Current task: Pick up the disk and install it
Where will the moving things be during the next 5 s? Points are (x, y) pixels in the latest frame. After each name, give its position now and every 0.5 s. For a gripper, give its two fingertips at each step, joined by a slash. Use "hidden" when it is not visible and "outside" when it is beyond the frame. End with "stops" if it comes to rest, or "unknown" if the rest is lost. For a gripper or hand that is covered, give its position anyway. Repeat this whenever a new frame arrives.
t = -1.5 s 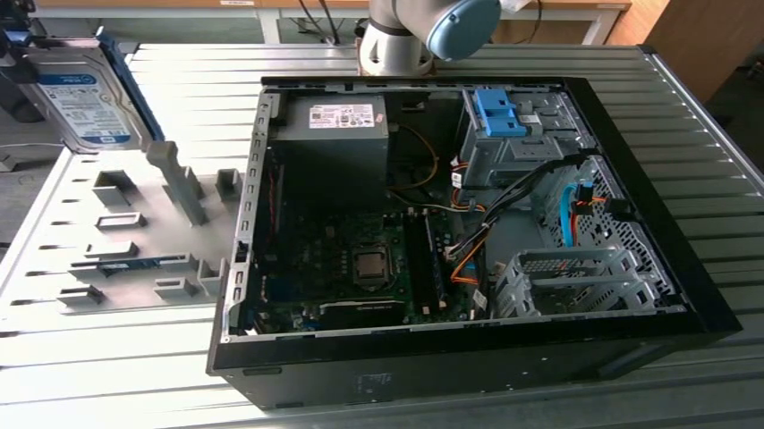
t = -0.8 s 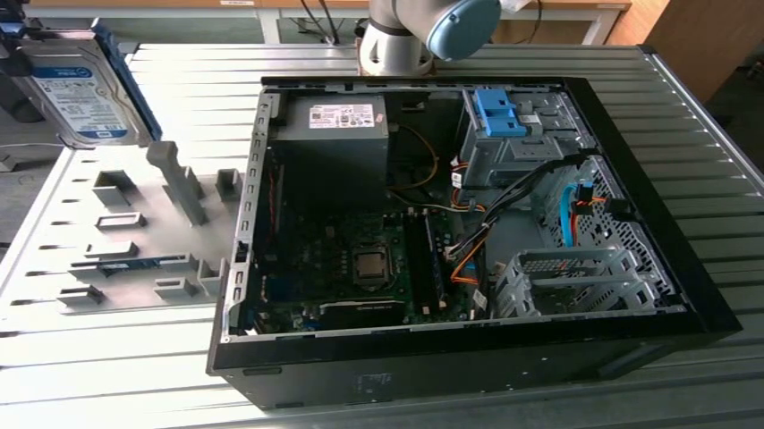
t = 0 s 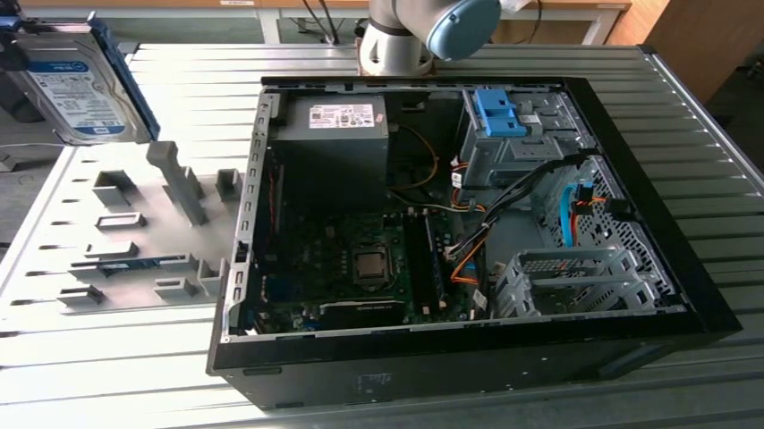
gripper: (36, 54)/(26, 70) (33, 50)/(23, 67) (31, 47)/(20, 63) (28, 44)/(18, 59) stops

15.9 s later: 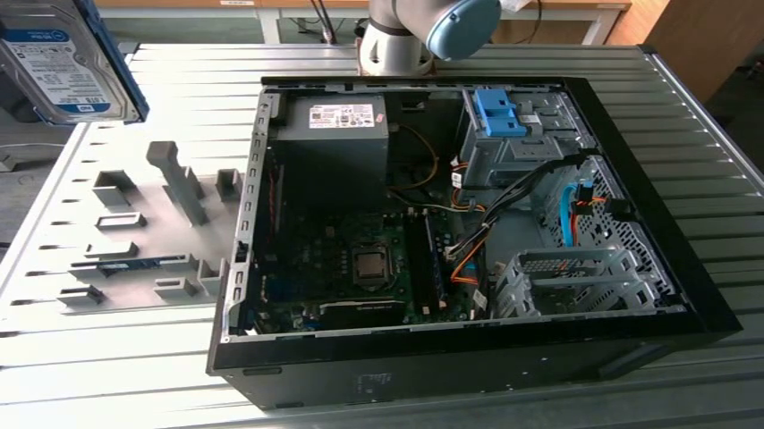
hard disk in blue caddy: (62, 52) (60, 50) (59, 47) (57, 44) (50, 33) (40, 18) (30, 5) (27, 2) (30, 1) (37, 1) (43, 1)
gripper: (14, 24)/(2, 40) (14, 23)/(2, 39) (14, 23)/(2, 39) (9, 17)/outside outside outside outside outside outside outside outside

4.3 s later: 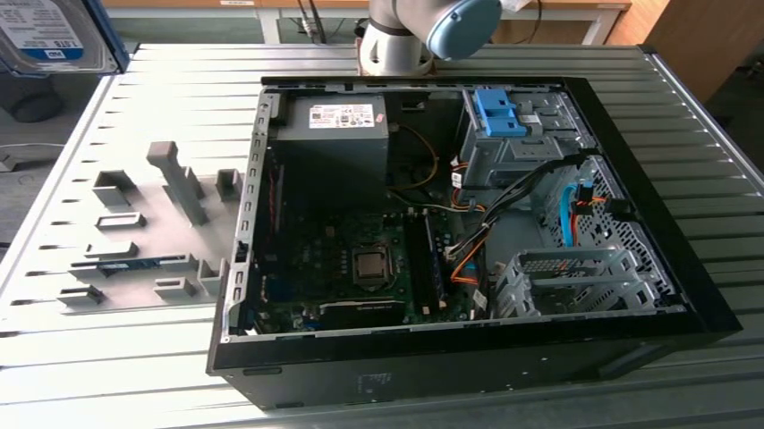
hard disk in blue caddy: (35, 1) (41, 1) (46, 1) (52, 1) (58, 1) (63, 1) (69, 1) (75, 1) (80, 1) (85, 1) (88, 1)

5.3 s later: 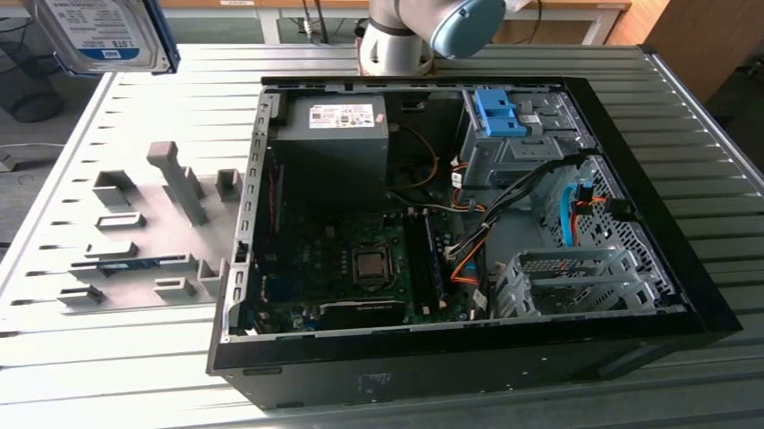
hard disk in blue caddy: (91, 1) (93, 1) (95, 1) (97, 1) (100, 1) (102, 1) (104, 1) (106, 1) stops

